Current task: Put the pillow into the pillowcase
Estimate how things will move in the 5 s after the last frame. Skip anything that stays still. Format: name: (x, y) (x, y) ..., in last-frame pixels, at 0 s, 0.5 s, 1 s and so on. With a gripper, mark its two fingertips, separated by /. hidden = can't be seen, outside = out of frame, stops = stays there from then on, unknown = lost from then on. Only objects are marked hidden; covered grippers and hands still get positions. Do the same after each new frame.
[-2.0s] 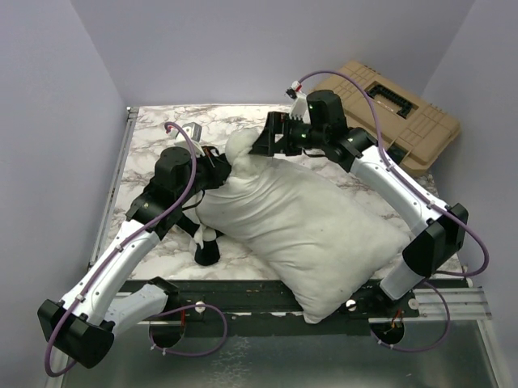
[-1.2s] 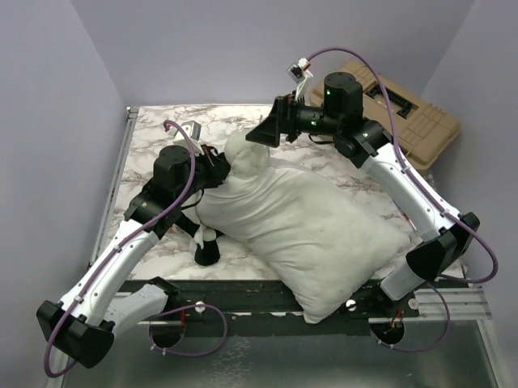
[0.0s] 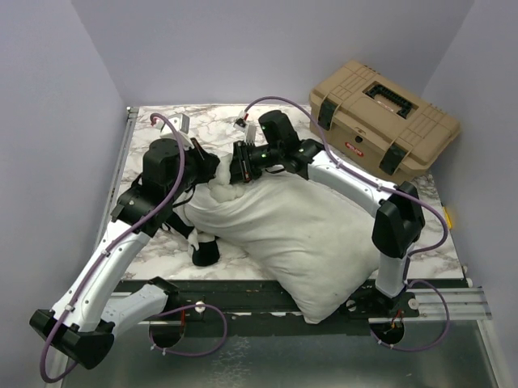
white pillow: (293, 230) (289, 230) (294, 223) (297, 219) (292, 232) (281, 234) (296, 222) (301, 224) (299, 228) (301, 226) (286, 233)
black-and-white checkered pillowcase: (186, 206) (180, 202) (192, 186) (200, 178) (191, 199) (188, 205) (203, 181) (210, 181) (203, 183) (202, 183) (195, 207)
robot's left gripper: (220, 159)/(220, 159) (224, 152)/(224, 152) (231, 142)/(231, 142) (259, 117)/(259, 117) (230, 174)/(230, 174) (250, 162)/(250, 162) (268, 152)/(268, 152) (279, 162)/(279, 162) (237, 192)/(237, 192) (231, 186)/(231, 186) (247, 162)/(247, 162)
robot's right gripper: (221, 184)/(223, 184) (215, 190)/(215, 190) (223, 169)/(223, 169) (239, 125)/(239, 125) (216, 186)/(216, 186) (195, 182)/(195, 182) (225, 146)/(225, 146) (236, 150)/(236, 150) (220, 168)/(225, 174) (239, 167)/(253, 165) (219, 180)/(223, 179)

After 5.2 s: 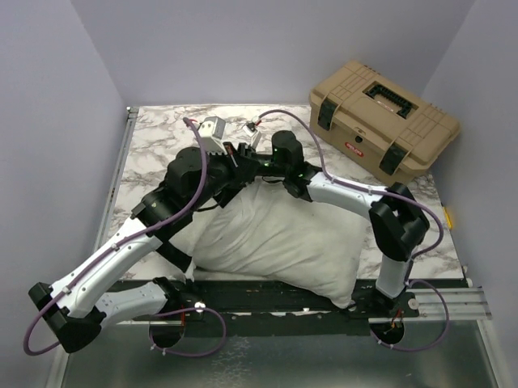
white pillow: (279, 236) (286, 229) (294, 229) (293, 230) (289, 235) (285, 238) (286, 235) (285, 234) (283, 238) stops
black-and-white checkered pillowcase: (193, 217) (198, 215) (197, 218) (194, 220) (196, 222) (196, 228) (188, 231) (182, 233) (181, 234) (182, 232) (189, 223)
robot's left gripper: (261, 163)/(261, 163) (271, 163)/(271, 163) (266, 172)/(266, 172) (250, 166)/(250, 166) (258, 152)/(258, 152) (273, 167)/(273, 167) (246, 190)/(246, 190) (234, 187)/(234, 187) (231, 187)/(231, 187) (241, 167)/(241, 167) (265, 164)/(265, 164)
robot's right gripper: (212, 179)/(214, 179) (222, 148)/(225, 150) (254, 163)/(277, 163) (260, 170)/(274, 170) (227, 184)/(229, 184) (225, 179)/(225, 181) (231, 176)/(241, 180) (244, 157)/(256, 157) (224, 181)/(227, 182) (211, 204)/(211, 204) (207, 184)/(207, 185)

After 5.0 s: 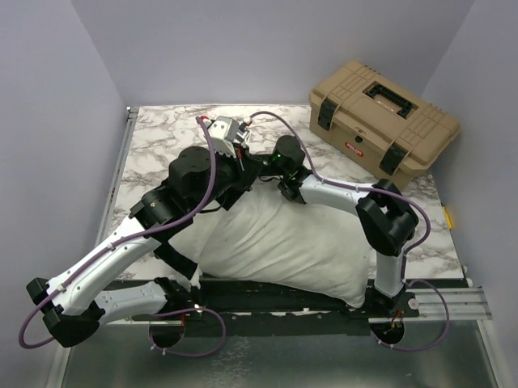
white pillow: (280, 239) (283, 232) (279, 234) (280, 230) (282, 224) (279, 220) (278, 217) (275, 218) (269, 205) (261, 204) (265, 207)
black-and-white checkered pillowcase: (189, 223) (187, 213) (179, 223) (183, 214) (191, 203) (190, 194) (188, 188) (188, 186) (189, 180) (187, 188) (183, 199)
robot's left gripper: (265, 164)/(265, 164) (255, 168)/(255, 168) (228, 184)/(228, 184) (250, 165)/(250, 165) (242, 158)/(269, 165) (183, 188)/(219, 189) (180, 248)/(204, 240) (216, 242)/(216, 242) (231, 239)/(231, 239) (254, 225)/(254, 225) (214, 206)/(232, 206)
robot's right gripper: (207, 185)/(207, 185) (215, 176)/(218, 177) (234, 185)/(250, 184) (244, 202)/(259, 201) (279, 213)/(301, 210) (264, 226)/(284, 223) (231, 241)/(249, 232) (231, 233)/(231, 233) (220, 195)/(220, 195) (212, 183)/(212, 183) (230, 178)/(248, 177)

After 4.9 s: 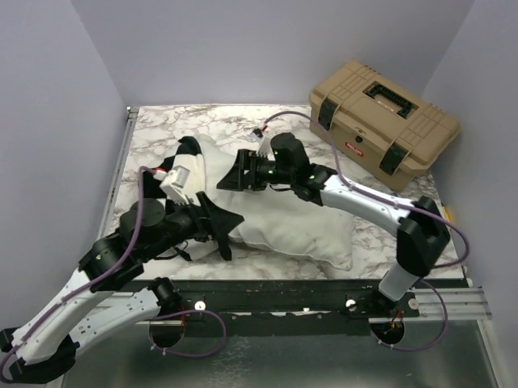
white pillow: (264, 206) (270, 212) (270, 212) (270, 212) (270, 212) (278, 225) (283, 231) (283, 233) (277, 233) stops
black-and-white checkered pillowcase: (183, 196) (182, 208) (183, 209) (183, 207) (183, 203) (197, 209) (206, 214) (197, 217) (181, 235) stops
robot's left gripper: (228, 217)/(243, 217) (199, 175)/(230, 175) (168, 155)/(194, 155) (187, 145)/(189, 145) (213, 137)/(213, 137) (256, 150)/(256, 150) (317, 163)/(317, 163) (232, 148)/(261, 151) (155, 155)/(187, 146) (182, 177)/(187, 175) (192, 172)/(192, 172)
robot's right gripper: (219, 184)/(235, 184) (301, 180)/(323, 185) (295, 180)/(316, 184) (264, 151)/(279, 155) (219, 152)/(227, 154) (227, 170)/(227, 170) (233, 163)/(233, 163) (230, 172)/(230, 172) (217, 198)/(217, 198) (220, 198)/(223, 198) (218, 146)/(231, 142)

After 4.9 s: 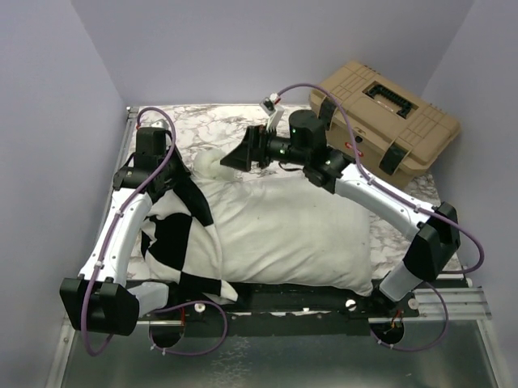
white pillow: (275, 229) (276, 232) (278, 234) (282, 232) (283, 225) (281, 217) (283, 209) (285, 212) (272, 221) (257, 225) (237, 222)
black-and-white checkered pillowcase: (181, 235) (180, 233) (186, 227) (198, 209) (202, 198) (199, 196) (200, 194) (201, 186) (224, 161) (235, 143) (211, 140)
robot's left gripper: (191, 172)/(191, 172) (191, 171)/(191, 171) (228, 154)/(228, 154) (264, 131)/(264, 131) (336, 182)/(336, 182) (204, 145)/(237, 144) (174, 199)/(205, 191) (191, 204)/(212, 194) (225, 144)/(246, 139) (181, 140)/(212, 133) (195, 177)/(222, 168)
robot's right gripper: (222, 160)/(237, 155) (211, 177)/(217, 176) (204, 194)/(205, 195) (221, 163)/(219, 163) (226, 164)/(225, 168) (222, 175)/(226, 183) (272, 154)/(292, 157) (293, 194)/(310, 199) (283, 223)/(292, 231) (289, 204)/(306, 209) (239, 232)/(252, 241)

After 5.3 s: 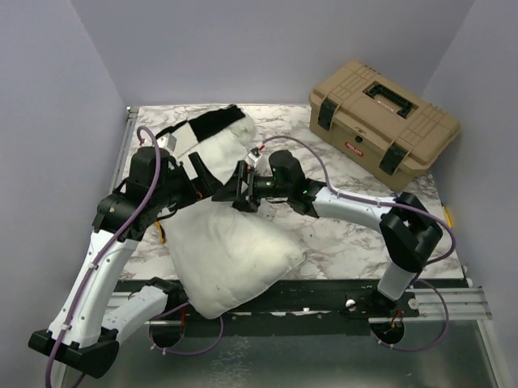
white pillow: (224, 220) (233, 214) (239, 206) (242, 179) (230, 175) (224, 171) (203, 168) (198, 163) (197, 163) (194, 163) (189, 162)
black-and-white checkered pillowcase: (197, 139) (191, 132) (209, 127) (276, 103) (270, 103) (265, 105) (259, 107) (261, 111) (260, 109) (258, 108) (253, 106)
robot's left gripper: (196, 195)/(222, 185) (182, 216)/(209, 202) (217, 188)/(225, 186) (232, 150)/(248, 150) (206, 142)/(236, 143) (277, 179)/(298, 190) (202, 180)/(222, 186) (216, 164)/(240, 166) (289, 179)/(306, 180) (268, 165)/(275, 163) (257, 159)/(263, 157)
robot's right gripper: (213, 199)/(226, 208) (262, 184)/(281, 190) (261, 206)/(275, 211) (226, 215)/(238, 219) (275, 174)/(292, 178) (323, 179)/(343, 189) (320, 165)/(340, 175) (313, 160)/(327, 168) (311, 146)/(321, 151) (303, 152)/(312, 154) (284, 149)/(298, 149)

